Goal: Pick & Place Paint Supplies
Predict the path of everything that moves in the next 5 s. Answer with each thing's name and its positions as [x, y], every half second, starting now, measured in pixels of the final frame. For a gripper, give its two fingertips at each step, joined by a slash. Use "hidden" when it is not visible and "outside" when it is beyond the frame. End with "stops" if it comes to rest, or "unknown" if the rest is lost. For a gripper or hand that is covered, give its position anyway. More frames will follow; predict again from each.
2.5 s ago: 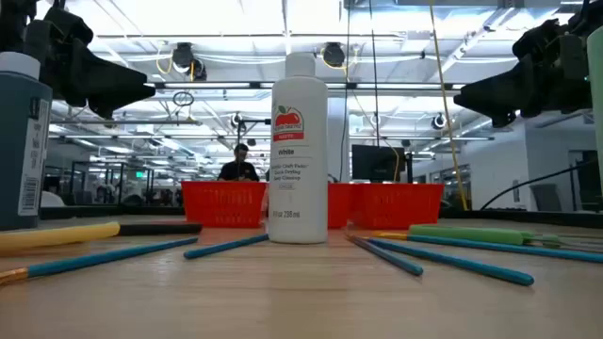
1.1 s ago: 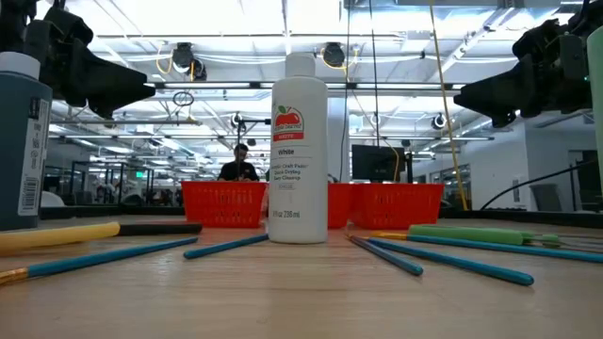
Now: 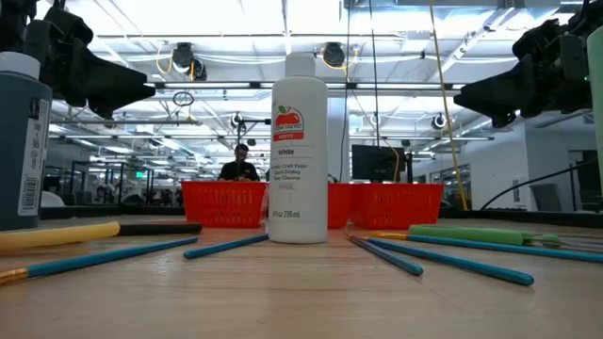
dark gray paint bottle: [13, 144] [13, 144] [13, 144] [13, 144] [13, 144] [13, 144] [13, 144] [13, 144] [14, 144] [60, 142] [135, 141]
robot's left gripper: [157, 91]/[147, 79] [157, 91]/[147, 79] [157, 91]/[147, 79] [157, 75]/[148, 58] [151, 47]/[136, 20] [139, 31]/outside [39, 72]/[25, 37] [21, 85]/[7, 58] [23, 86]/[15, 73] [95, 37]/[96, 24] [188, 51]/[191, 44]

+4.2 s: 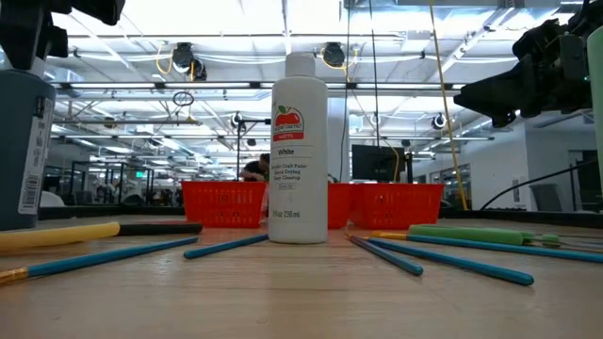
dark gray paint bottle: [15, 143] [90, 142] [164, 140] [224, 142] [224, 154] [218, 162] [211, 170] [224, 168] [237, 167] [236, 167] [243, 170]
robot's left gripper: [24, 85]/[19, 72] [140, 25]/[141, 13] [207, 79]/[209, 74] [219, 100]/[221, 95] [223, 113]/[224, 109] [217, 124]/[218, 121] [212, 130]/[213, 127] [234, 128]/[234, 124] [243, 123]/[243, 117] [224, 127]/[225, 123] [241, 126]/[242, 123]

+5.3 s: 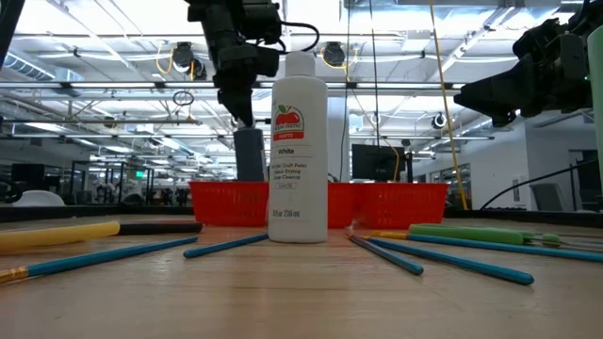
robot's left gripper: [247, 129]/[249, 126] [253, 136]/[255, 131] [260, 119]/[264, 111] [232, 37]/[234, 15] outside outside [244, 62]/[251, 43] [198, 152]/[207, 141] [238, 124]/[231, 107] [303, 75]/[292, 49] [305, 94]/[291, 80]

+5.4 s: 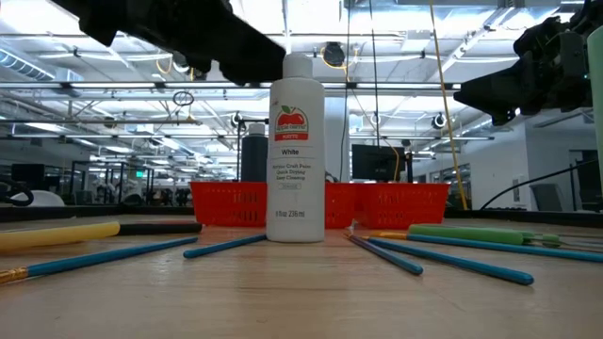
white paint bottle: [296, 152] [295, 151] [295, 151] [301, 152] [294, 153] [286, 127] [278, 100] [269, 77] [256, 72] [245, 62] [223, 72]
blue paintbrush: [236, 244] [236, 244] [236, 244] [236, 244] [231, 243] [219, 242] [208, 242] [199, 241] stops
robot's left gripper: [299, 76]/[285, 58] [299, 75]/[282, 62] [301, 74]/[284, 54] [317, 93]/[304, 80] [322, 117]/[310, 108] [323, 112]/[309, 100] [325, 67]/[328, 46] [257, 48]/[276, 38] [221, 45]/[244, 45] [253, 28]/[270, 14] [231, 52]/[243, 38]

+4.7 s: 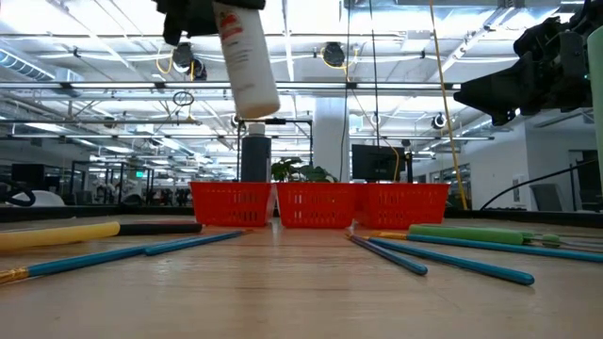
white paint bottle: [244, 51] [221, 93] [218, 147] [229, 157] [235, 172] stops
robot's left gripper: [253, 23]/[264, 2] [228, 77]/[243, 69] [229, 114]/[247, 113] [234, 126]/[253, 125] [236, 138]/[256, 139] [232, 143]/[268, 142] [240, 102]/[267, 92] [230, 87]/[249, 73] [236, 119]/[252, 111] [235, 130]/[250, 125] [241, 132]/[248, 130]

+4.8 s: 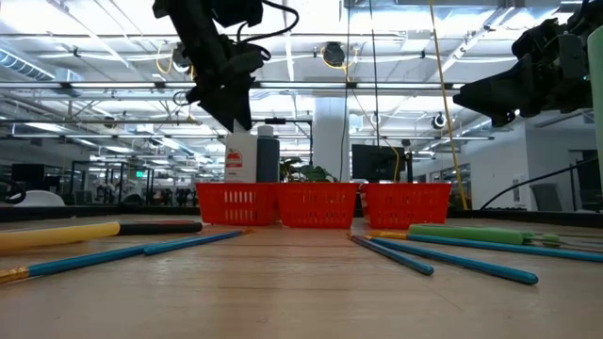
white paint bottle: [240, 172] [236, 169] [234, 159] [238, 169] [238, 173] stops
robot's left gripper: [239, 133]/[251, 129] [238, 125]/[245, 123] [236, 115]/[244, 115] [239, 125]/[247, 125] [238, 136]/[246, 136] [234, 133]/[249, 134] [223, 115]/[242, 116] [190, 164]/[206, 167] [191, 182]/[208, 182] [192, 193]/[209, 194] [197, 199]/[207, 198]

